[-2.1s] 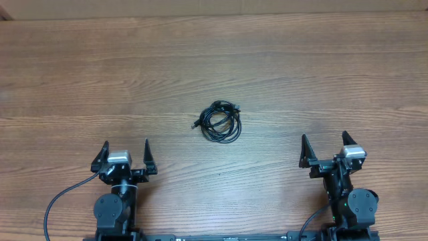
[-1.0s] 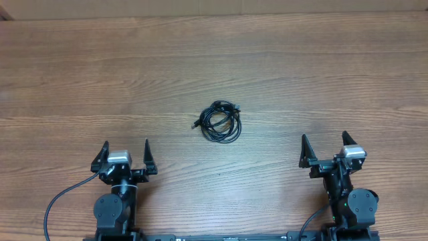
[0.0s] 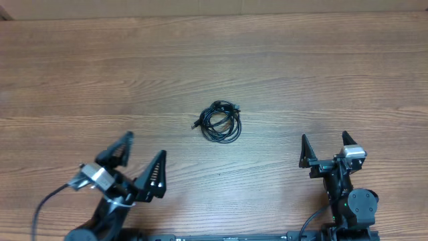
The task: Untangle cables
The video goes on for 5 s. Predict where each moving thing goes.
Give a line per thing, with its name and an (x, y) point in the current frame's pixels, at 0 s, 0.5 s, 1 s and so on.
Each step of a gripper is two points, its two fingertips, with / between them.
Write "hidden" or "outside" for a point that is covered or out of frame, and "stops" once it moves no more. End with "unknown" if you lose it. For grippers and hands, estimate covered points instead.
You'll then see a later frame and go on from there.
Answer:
black cable with silver plugs: (221, 122) (221, 122) (221, 122) (221, 122) (221, 122) (221, 122) (221, 122) (221, 122) (214, 116) (209, 115) (201, 130)
black cable with black plugs: (219, 121) (219, 121) (219, 121) (219, 121) (219, 121) (219, 121) (219, 121) (219, 121) (213, 114) (204, 111) (201, 121)
thin black USB cable: (221, 123) (221, 123) (221, 123) (221, 123) (221, 123) (221, 123) (221, 123) (221, 123) (215, 116) (210, 114) (210, 122)
left gripper: (130, 132)/(164, 151) (178, 127)/(180, 132) (178, 133)/(181, 138) (178, 130)/(181, 135) (178, 129)/(181, 135) (177, 130)/(180, 135) (176, 130)/(179, 135) (175, 130)/(179, 135) (175, 123)/(179, 128) (175, 120)/(178, 126) (177, 124)/(180, 130)
right gripper: (304, 135)/(344, 131) (304, 135)/(344, 131) (278, 153)/(305, 138) (299, 161)/(336, 139) (253, 107)/(262, 107) (229, 93)/(254, 114) (225, 101)/(243, 119) (221, 110)/(233, 125) (213, 95)/(218, 99) (221, 95)/(226, 102) (221, 98)/(238, 107)

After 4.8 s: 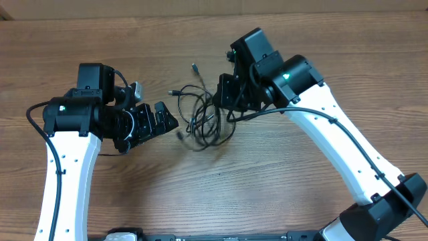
black cable with silver plugs: (205, 121) (195, 144) (195, 144) (195, 144) (193, 141) (184, 117) (176, 94) (163, 77) (130, 85) (98, 94) (115, 47)
black cable with black plugs: (202, 114) (199, 131) (199, 131) (199, 131) (198, 129) (197, 129) stops
thin black USB cable: (209, 118) (211, 127) (211, 127) (211, 127) (209, 126) (207, 129) (206, 133) (203, 135) (200, 134) (197, 133) (197, 133)
left gripper: (175, 120)/(178, 126) (180, 129)/(183, 136) (189, 127)/(191, 134) (186, 135)/(187, 143) (187, 126)/(187, 130) (174, 95)/(175, 99) (162, 64)/(163, 68) (147, 38)/(148, 42) (120, 36)/(122, 40) (94, 33)/(95, 37) (104, 1)/(106, 4)
right gripper: (215, 98)/(221, 104) (229, 98)/(265, 112) (257, 86)/(290, 106) stops

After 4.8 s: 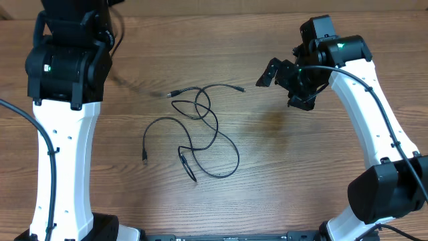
black cable with silver plugs: (111, 54) (122, 34) (85, 50) (69, 64) (66, 66) (64, 68) (63, 68) (63, 68) (67, 58) (71, 50) (72, 48)
left gripper: (104, 1)/(106, 4) outside (8, 48)/(9, 52) (54, 37)/(60, 45) (67, 49)/(74, 59) (74, 65)/(80, 77) (77, 77)/(73, 91) (77, 84)/(71, 101) (82, 73)/(78, 90) (85, 52)/(72, 83) (107, 47)/(86, 80)

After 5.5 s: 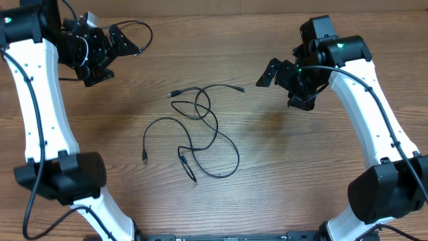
black cable with black plugs: (194, 129) (194, 129) (195, 121) (196, 113) (190, 95) (149, 52) (86, 83) (32, 106) (36, 104) (61, 116) (60, 120)
left gripper: (138, 50)/(113, 75) (214, 87)/(171, 109) (210, 81)/(181, 98) (206, 76)/(191, 87) (195, 57)/(191, 63) (145, 8)/(144, 12) (70, 35)/(71, 39) (9, 58)/(12, 62) outside (52, 68)/(47, 80) (65, 61)/(60, 84)

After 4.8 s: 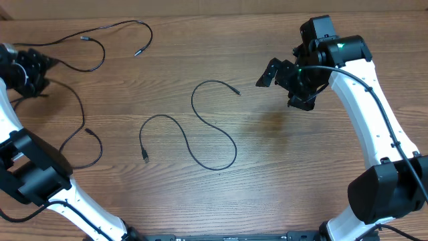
black cable with black plugs: (60, 119) (60, 120) (60, 120) (60, 120) (61, 120) (57, 112) (51, 100) (48, 95) stops
left gripper: (57, 62)/(49, 83) (69, 67)/(65, 91) (55, 100)/(39, 125) (59, 120)/(44, 138) (65, 134)/(53, 151) (64, 128)/(55, 147) (56, 111)/(49, 130) (48, 93)/(41, 115) (29, 71)/(23, 84) (28, 73)/(30, 83) (33, 85)/(36, 97)

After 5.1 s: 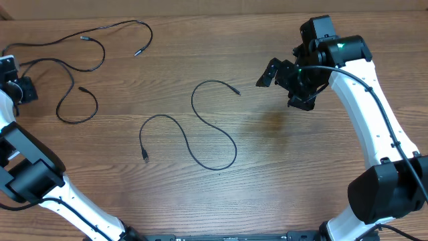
left gripper: (33, 87)/(37, 99) (40, 88)/(43, 100) (125, 42)/(125, 68) (191, 86)/(194, 98) (195, 108)/(197, 127) (185, 120)/(190, 137) (213, 149)/(165, 180) (219, 143)/(181, 176) (216, 146)/(178, 173) (211, 150)/(177, 172) (207, 154)/(175, 174)

